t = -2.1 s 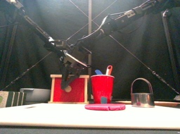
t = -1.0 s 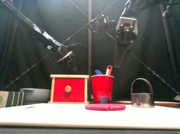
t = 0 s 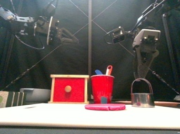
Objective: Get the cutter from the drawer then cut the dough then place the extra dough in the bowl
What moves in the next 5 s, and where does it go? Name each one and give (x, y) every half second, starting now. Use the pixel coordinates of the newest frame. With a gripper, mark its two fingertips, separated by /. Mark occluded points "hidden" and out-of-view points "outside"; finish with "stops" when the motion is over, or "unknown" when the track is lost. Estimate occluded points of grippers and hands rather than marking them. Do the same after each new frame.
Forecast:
round metal cutter with handle: (143, 96) (143, 96) (138, 89) (112, 82) (103, 88) (104, 90) (103, 90) (103, 91) stops
robot's left gripper: (74, 37)/(75, 34) (72, 36)/(73, 34) (70, 41)/(72, 38) (66, 48)/(68, 46) (64, 51)/(65, 49) (64, 51)/(65, 49) (63, 52)/(65, 50) (63, 52)/(65, 50) (63, 52)/(65, 50) (63, 52)/(65, 50) (68, 37)/(68, 34)
robot's right gripper: (138, 73)/(134, 77) (139, 80)/(133, 81) (133, 73)/(131, 74) (108, 65)/(107, 68) (98, 71)/(99, 72) (101, 72)/(100, 73) (98, 71)/(98, 72) (98, 72)/(98, 73) (98, 74)/(98, 75) (92, 68)/(94, 71) (86, 39)/(89, 48)

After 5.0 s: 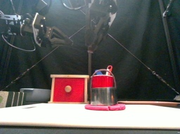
robot's left gripper: (68, 38)/(68, 35) (70, 23)/(69, 19) (73, 21)/(70, 10) (83, 42)/(81, 29) (92, 62)/(92, 52) (91, 72)/(91, 64) (87, 74)/(87, 66) (88, 73)/(88, 65) (91, 69)/(90, 63) (90, 72)/(90, 66) (90, 74)/(89, 67)
robot's right gripper: (86, 41)/(89, 49) (102, 20)/(98, 35) (115, 38)/(106, 49) (117, 50)/(111, 59) (124, 57)/(116, 66) (113, 67)/(108, 73) (107, 74)/(104, 81) (106, 70)/(102, 77) (112, 64)/(107, 72) (110, 70)/(106, 77) (111, 71)/(108, 77)

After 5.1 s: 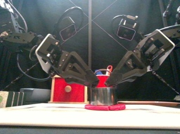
round metal cutter with handle: (104, 91) (104, 91) (104, 92) (105, 92) (106, 93) (107, 94) (107, 94) (110, 93) (111, 91) (111, 92) (110, 92)
flat pink dough: (105, 107) (105, 107) (105, 107) (106, 107) (106, 107) (107, 107) (107, 107) (111, 107) (114, 107) (113, 108) (111, 108)
robot's left gripper: (90, 74)/(89, 68) (88, 78)/(87, 74) (88, 81)/(86, 78) (87, 87)/(85, 84) (88, 90)/(87, 88) (87, 94)/(86, 92) (80, 102)/(79, 100) (79, 103)/(77, 101) (76, 103)/(73, 101) (81, 96)/(80, 94) (83, 94)/(81, 92)
robot's right gripper: (112, 73)/(109, 78) (114, 81)/(111, 85) (117, 84)/(113, 88) (121, 89)/(118, 93) (125, 93)/(121, 97) (125, 93)/(121, 97) (123, 93)/(118, 96) (128, 87)/(122, 91) (132, 84)/(126, 88) (131, 87)/(125, 91) (131, 93)/(126, 96)

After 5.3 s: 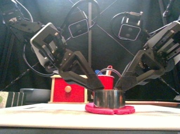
round metal cutter with handle: (109, 93) (107, 92) (105, 92) (103, 92) (107, 92) (110, 87) (113, 93) (113, 93) (114, 93) (114, 91) (110, 65)
flat pink dough: (110, 109) (108, 109) (106, 109) (103, 108) (108, 107) (109, 100) (113, 107) (113, 107) (114, 108) (114, 107) (111, 97)
robot's left gripper: (84, 94)/(82, 92) (87, 89)/(86, 88) (91, 85)/(89, 80) (89, 80)/(88, 74) (90, 73)/(89, 65) (86, 66)/(83, 57) (81, 80)/(79, 75) (85, 89)/(84, 86) (86, 95)/(85, 93) stops
robot's right gripper: (130, 93)/(125, 95) (127, 92)/(123, 94) (124, 92)/(120, 94) (122, 90)/(118, 92) (122, 85)/(118, 88) (124, 81)/(115, 89) (116, 65)/(108, 75) (112, 61)/(105, 73) (116, 70)/(109, 80) (112, 74)/(110, 77) (108, 45)/(106, 48)

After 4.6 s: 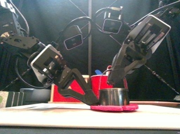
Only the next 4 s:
round metal cutter with handle: (114, 91) (111, 63) (116, 60) (114, 71) (112, 81) (111, 88) (113, 89) (114, 90) (114, 90)
flat pink dough: (114, 107) (112, 100) (114, 108) (114, 108) (114, 108) (114, 108) (112, 108) (110, 108) (110, 108)
robot's left gripper: (85, 96)/(85, 94) (85, 97)/(84, 95) (85, 97)/(84, 96) (85, 97)/(85, 95) (85, 97)/(84, 96) (84, 97)/(84, 96) (83, 94)/(82, 92) (85, 89)/(85, 86) (86, 84)/(85, 79)
robot's right gripper: (111, 74)/(109, 76) (109, 42)/(108, 45) (119, 44)/(117, 47) (113, 67)/(111, 70) (112, 69)/(110, 72) (114, 69)/(112, 72) (115, 71)/(113, 73) stops

